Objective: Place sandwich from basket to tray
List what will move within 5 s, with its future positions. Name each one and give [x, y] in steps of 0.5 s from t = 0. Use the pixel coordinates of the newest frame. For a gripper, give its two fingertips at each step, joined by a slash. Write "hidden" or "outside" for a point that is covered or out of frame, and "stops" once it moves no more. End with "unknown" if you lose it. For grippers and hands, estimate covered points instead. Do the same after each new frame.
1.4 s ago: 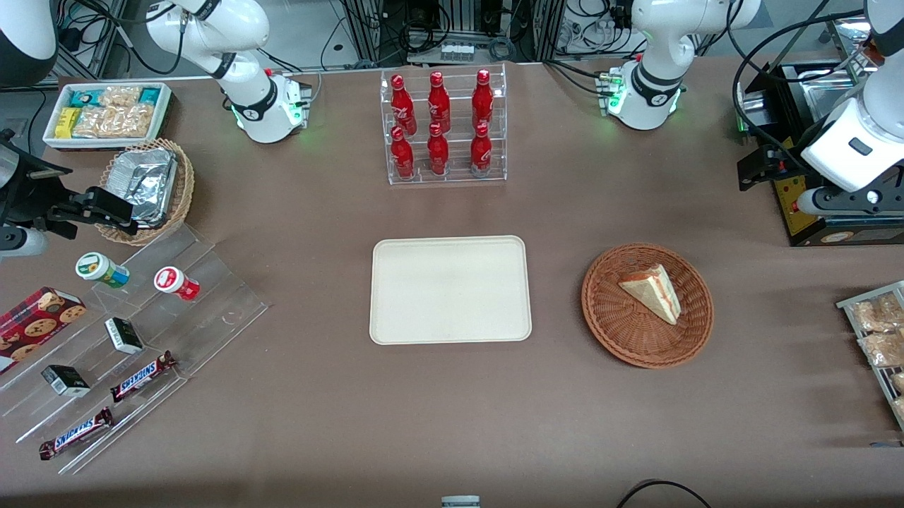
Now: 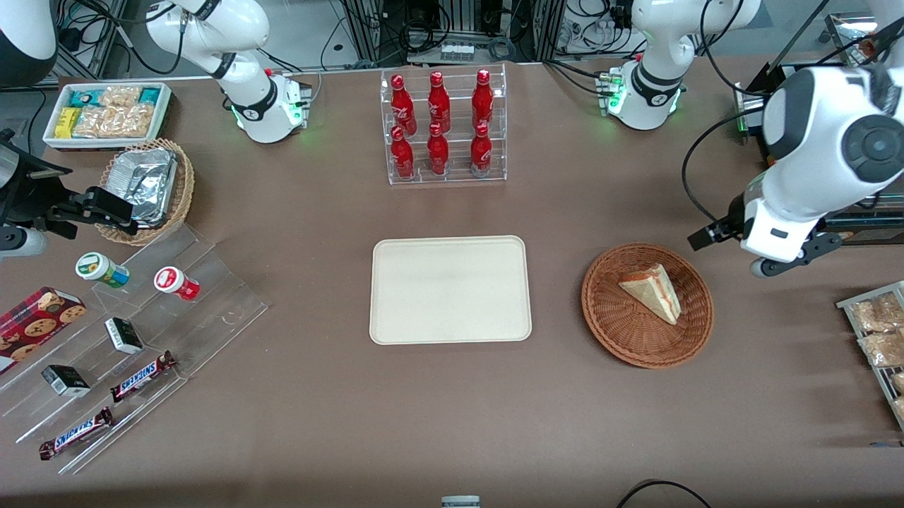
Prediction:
triangular sandwich: [651, 292] [651, 292] [651, 292] [651, 292] [652, 292] [660, 289] [653, 289] [594, 291] [539, 292] [504, 292] [492, 292]
gripper: [698, 243]/[741, 223] [660, 273]/[692, 245] [644, 282]/[675, 256] [638, 289]/[667, 265] [647, 281]/[656, 274] [661, 268]/[667, 264] [654, 262]/[660, 261] [593, 255]/[599, 254] [536, 259]/[542, 259] [506, 261]/[512, 262] [497, 265]/[502, 266]

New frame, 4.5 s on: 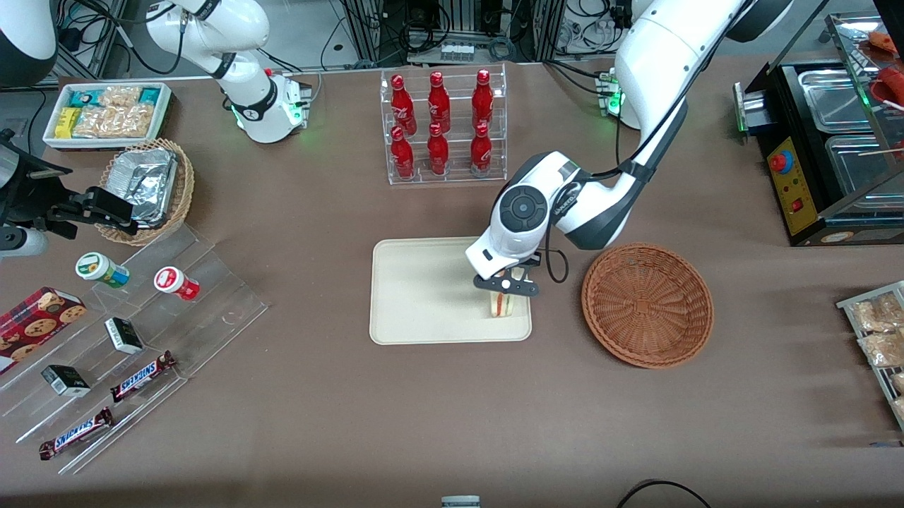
triangular sandwich: [501, 292] [491, 292] [484, 292] [481, 292] stops
gripper: [506, 261]/[511, 262] [497, 265]/[502, 266] [492, 266]/[498, 267] [482, 269]/[487, 269] [477, 268]/[491, 271] [466, 267]/[503, 271] [463, 276]/[502, 278] [493, 290]/[535, 288] [546, 307]/[591, 297] [613, 299]/[660, 287] [680, 250]/[734, 240]

